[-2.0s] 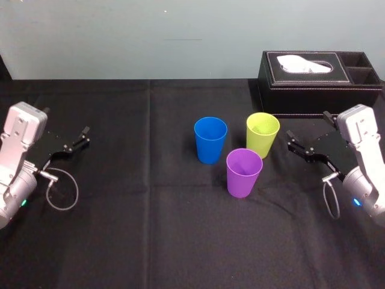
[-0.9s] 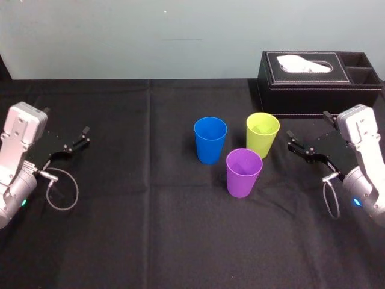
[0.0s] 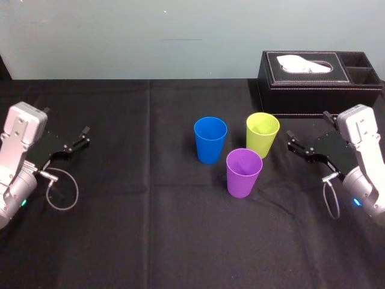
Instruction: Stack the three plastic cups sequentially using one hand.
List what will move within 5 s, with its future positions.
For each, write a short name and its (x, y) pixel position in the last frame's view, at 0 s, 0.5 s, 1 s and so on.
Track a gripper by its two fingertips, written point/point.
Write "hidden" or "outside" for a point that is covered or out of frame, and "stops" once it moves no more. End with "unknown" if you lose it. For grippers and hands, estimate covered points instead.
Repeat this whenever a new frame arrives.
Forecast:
robot's right gripper: (289, 132)/(323, 115) (289, 129)/(324, 110) (277, 134)/(312, 109) (263, 145)/(294, 122) (258, 165)/(287, 143) (257, 181)/(285, 160) (250, 184)/(276, 164) (240, 182)/(266, 161) (234, 180)/(259, 159) (229, 175)/(254, 154) (225, 174)/(250, 153)

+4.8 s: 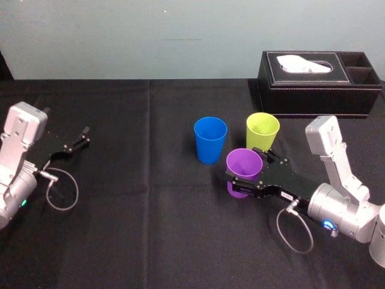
purple plastic cup: (243, 172) (243, 171) (243, 171) (243, 167) (245, 148) (247, 121) (241, 105) (230, 102) (220, 103) (214, 104) (213, 106)
robot's right gripper: (226, 173)/(251, 152) (226, 173)/(250, 153) (228, 170)/(247, 154) (228, 167)/(246, 152) (230, 149)/(250, 133) (233, 116)/(254, 100) (226, 102)/(246, 87) (214, 100)/(234, 84) (204, 102)/(223, 86) (199, 103)/(218, 87) (198, 105)/(217, 89)

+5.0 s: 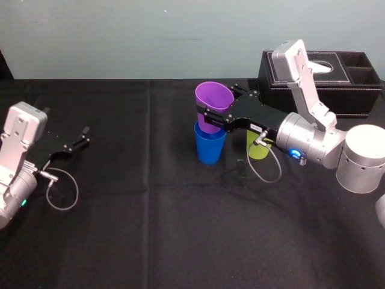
purple plastic cup: (213, 106) (212, 110) (214, 113) (212, 121) (211, 129) (210, 134) stops
robot's right gripper: (198, 105)/(217, 89) (197, 110)/(216, 94) (199, 112)/(217, 96) (199, 113)/(218, 97) (197, 116)/(222, 94) (199, 115)/(226, 93) (229, 131)/(259, 109) (263, 148)/(295, 129) (269, 158)/(299, 142) (267, 158)/(296, 143) (263, 156)/(291, 141)

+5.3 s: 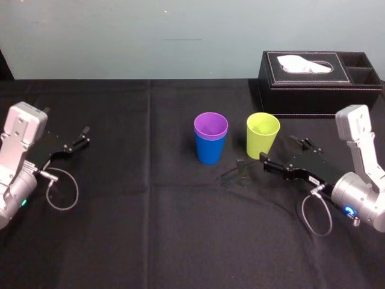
lime green plastic cup: (261, 134) (261, 134) (261, 134) (261, 134) (261, 134) (261, 134) (261, 134) (263, 127) (260, 111) (253, 92) (233, 84)
robot's right gripper: (261, 154)/(288, 140) (255, 150)/(281, 135) (250, 145)/(276, 130) (246, 140)/(271, 126) (243, 137)/(268, 122) (243, 137)/(266, 123) (246, 135)/(264, 124) (247, 129)/(266, 118) (247, 113)/(268, 100) (234, 92)/(255, 78) (216, 86)/(236, 72)

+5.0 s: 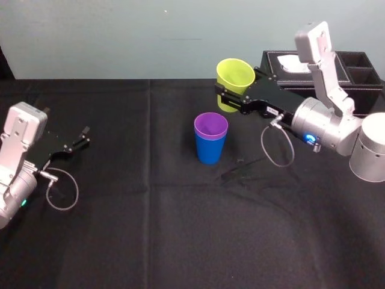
lime green plastic cup: (233, 84) (220, 87) (216, 95) (213, 101) (214, 104) (214, 109) (212, 118) (211, 127) (210, 130) stops
robot's right gripper: (216, 86)/(236, 72) (203, 90)/(222, 75) (196, 100)/(215, 85) (196, 104)/(215, 89) (198, 107)/(216, 93) (198, 107)/(216, 93) (195, 110)/(220, 90) (195, 110)/(221, 90) (216, 112)/(244, 92) (255, 125)/(286, 108) (272, 143)/(302, 130)

